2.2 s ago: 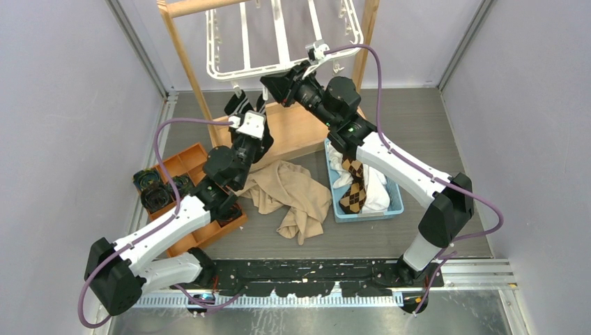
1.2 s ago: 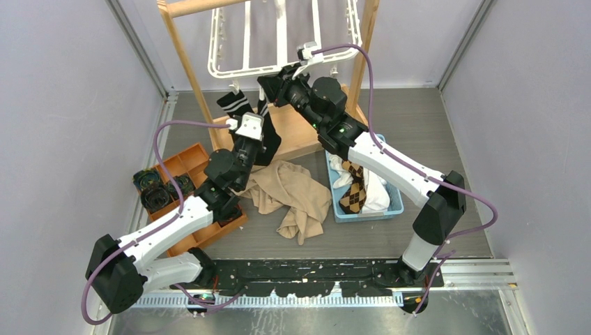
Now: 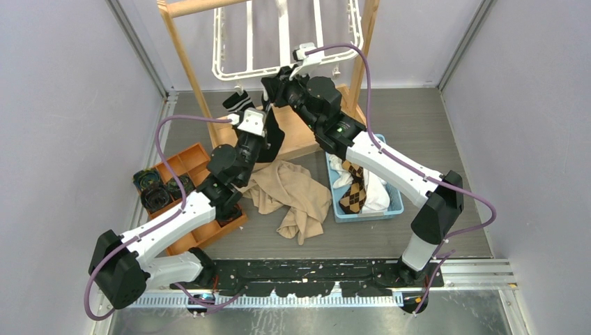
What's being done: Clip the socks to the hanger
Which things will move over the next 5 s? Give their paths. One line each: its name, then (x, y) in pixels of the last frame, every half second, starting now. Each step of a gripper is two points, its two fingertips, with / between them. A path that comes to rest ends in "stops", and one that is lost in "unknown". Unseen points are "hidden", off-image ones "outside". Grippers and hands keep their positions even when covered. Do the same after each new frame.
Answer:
black sock with white stripes: (247, 119) (246, 120) (246, 121) (247, 122) (254, 126) (261, 129) (267, 129) (274, 128) (280, 135) stops
black sock with white stripes: (272, 130) (271, 130) (270, 130) (271, 130) (279, 126) (286, 123) (291, 117) (296, 116) (301, 121) stops
robot's left gripper: (265, 110)/(267, 110) (267, 105)/(269, 105) (267, 107)/(268, 107) (260, 107)/(267, 109) (242, 117)/(266, 125) (246, 144)/(270, 158) (255, 164)/(278, 174) (253, 169)/(275, 172) (241, 169)/(267, 173) (242, 172)/(267, 178) (252, 172)/(274, 174)
robot's right gripper: (264, 79)/(268, 78) (264, 79)/(268, 78) (261, 80)/(271, 78) (256, 91)/(282, 85) (270, 106)/(296, 94) (300, 130)/(326, 114) (347, 146)/(377, 141) (366, 149)/(391, 156) (351, 160)/(375, 165) (356, 154)/(368, 155) (358, 158)/(368, 159)

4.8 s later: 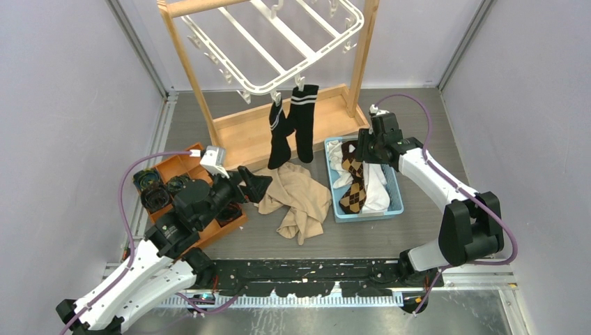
black sock with white stripes: (279, 135) (276, 131) (273, 131) (273, 129) (270, 130) (268, 129) (266, 128) (262, 126) stops
black sock with white stripes: (304, 120) (296, 118) (297, 120) (297, 117) (293, 118) (292, 119) (290, 118) (287, 117) (289, 117) (284, 117) (283, 117)
brown argyle sock: (353, 183) (353, 183) (352, 181) (353, 175) (358, 163) (361, 153) (354, 148) (341, 145) (317, 154) (311, 157) (303, 161)
robot's left gripper: (248, 173)/(272, 176) (260, 175)/(280, 175) (258, 174)/(276, 174) (261, 173)/(278, 176) (267, 164)/(283, 180) (280, 152)/(297, 175) (296, 141)/(312, 164) (298, 130)/(315, 151) (283, 122)/(296, 142) (299, 135)/(300, 138) (291, 137)/(292, 138)
robot's right gripper: (357, 157)/(369, 158) (357, 160)/(365, 161) (357, 162)/(358, 163) (362, 154)/(362, 154) (368, 145)/(368, 145) (370, 135)/(370, 135) (365, 125)/(365, 125) (345, 126)/(345, 126) (321, 134)/(321, 134) (315, 138)/(315, 138) (315, 140)/(334, 123)

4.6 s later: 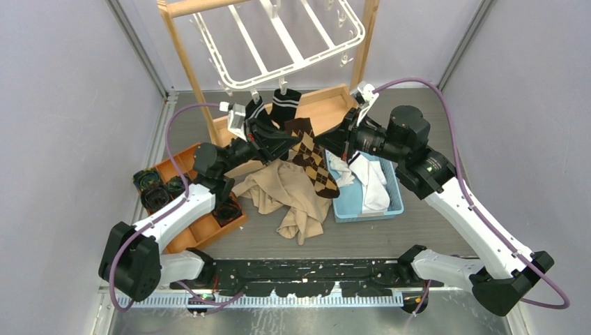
black sock with white stripes: (260, 125) (259, 124) (259, 124) (258, 124) (258, 124) (257, 124) (256, 123) (256, 123) (257, 124) (255, 122) (248, 119)
brown argyle sock: (311, 157) (300, 162) (291, 167) (289, 168) stops
robot's left gripper: (299, 136)/(299, 137) (291, 138)/(291, 139) (288, 146)/(288, 147) (285, 150)/(285, 151) stops
robot's right gripper: (315, 138)/(315, 138) (316, 139)/(336, 122) (353, 88)/(375, 85) (340, 86)/(360, 73) (334, 70)/(351, 57) (323, 76)/(332, 69) (327, 76)/(343, 66) (347, 76)/(367, 66) (337, 66)/(355, 55) (336, 60)/(344, 55) (322, 68)/(327, 65)

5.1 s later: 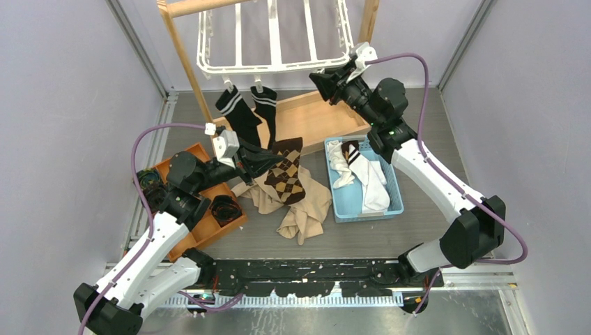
black sock with white stripes: (240, 117) (220, 104) (229, 109) (231, 113) (235, 116) (249, 118) (254, 118) (248, 117) (239, 116) (235, 107) (221, 99)
black sock with white stripes: (266, 115) (243, 107) (257, 114) (260, 114) (264, 115) (276, 114) (279, 113) (275, 113) (269, 114) (261, 108) (242, 106)
brown argyle sock: (286, 171) (284, 171) (281, 172) (279, 170) (279, 167) (281, 160) (285, 142) (280, 136) (273, 133) (272, 144) (267, 149)
robot's left gripper: (284, 154)/(284, 155) (281, 155)/(282, 156) (278, 155)/(279, 156) (277, 153)/(278, 154) (274, 151)/(275, 152) (283, 141)/(284, 142) (285, 123)/(286, 124) (280, 116)/(281, 117) (270, 116)/(271, 117) (268, 128)/(269, 129) (262, 133)/(262, 134)
robot's right gripper: (310, 74)/(315, 71) (282, 89)/(292, 82) (274, 99)/(294, 85) (301, 118)/(325, 94) (355, 87)/(381, 78) (387, 43)/(398, 43) (370, 30)/(380, 29) (359, 31)/(369, 29) (353, 42)/(361, 40) (340, 53)/(349, 48) (315, 75)/(324, 69)

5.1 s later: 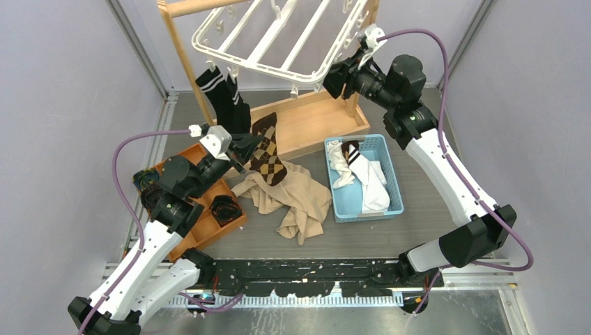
black sock with white stripes: (218, 97) (219, 93) (212, 82) (211, 82) (210, 80) (216, 81) (215, 81) (215, 81) (215, 81) (214, 81) (210, 74)
black sock with white stripes: (237, 105) (241, 103) (232, 95) (227, 90) (231, 91) (237, 92) (237, 92) (237, 92) (239, 92) (239, 92) (228, 86)
brown argyle sock: (266, 150) (262, 150) (267, 146) (243, 118) (240, 109) (237, 106) (237, 104) (237, 104) (238, 104) (237, 104) (241, 111)
robot's left gripper: (262, 133)/(262, 134) (259, 133)/(260, 134) (266, 124)/(267, 125) (245, 103)/(246, 104) (233, 90)/(234, 90) (227, 84)/(228, 84) (226, 79)/(227, 79) (226, 79)/(227, 79) (227, 79)/(228, 79) (228, 79)/(229, 79) (233, 88)/(233, 88)
robot's right gripper: (316, 75)/(324, 68) (306, 76)/(315, 67) (303, 81)/(312, 72) (299, 84)/(307, 74) (306, 95)/(324, 77) (337, 84)/(366, 69) (373, 18)/(392, 33) outside/(387, 17) outside/(378, 13) (372, 2)/(373, 10) (370, 11)/(371, 16)

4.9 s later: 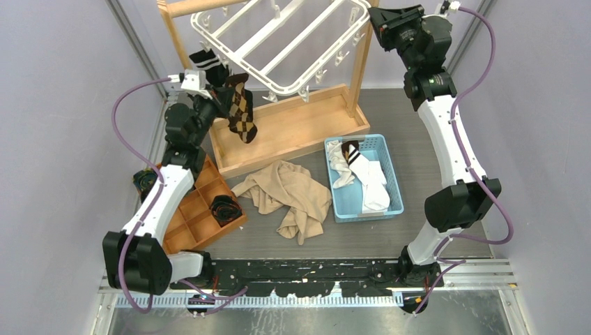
white clip hanger: (281, 38) (282, 40) (279, 41) (276, 42) (272, 43) (269, 40) stops
black sock with white stripes: (209, 75) (217, 64) (218, 67) (217, 72) (212, 82) (202, 88) (215, 94) (209, 95) stops
black sock with white stripes: (228, 87) (231, 82) (231, 85) (230, 90) (227, 99) (222, 102) (234, 108) (229, 106) stops
brown argyle sock: (241, 109) (243, 122) (239, 134) (233, 146) (232, 159) (240, 169) (250, 162) (258, 154) stops
robot's left gripper: (232, 87)/(233, 87) (235, 99)/(235, 99) (232, 115)/(233, 115) (228, 126)/(229, 127) (226, 141)/(227, 141) (234, 152)/(235, 153) (244, 146)/(244, 147) (255, 139)/(255, 140) stops
robot's right gripper: (370, 11)/(370, 15) (370, 18)/(370, 22) (356, 33)/(357, 38) (350, 38)/(352, 44) (361, 34)/(368, 47) (359, 59)/(378, 61) (307, 118)/(324, 93) (281, 128)/(294, 100) (264, 124)/(276, 97) (256, 117)/(272, 92) (248, 113)/(265, 92)

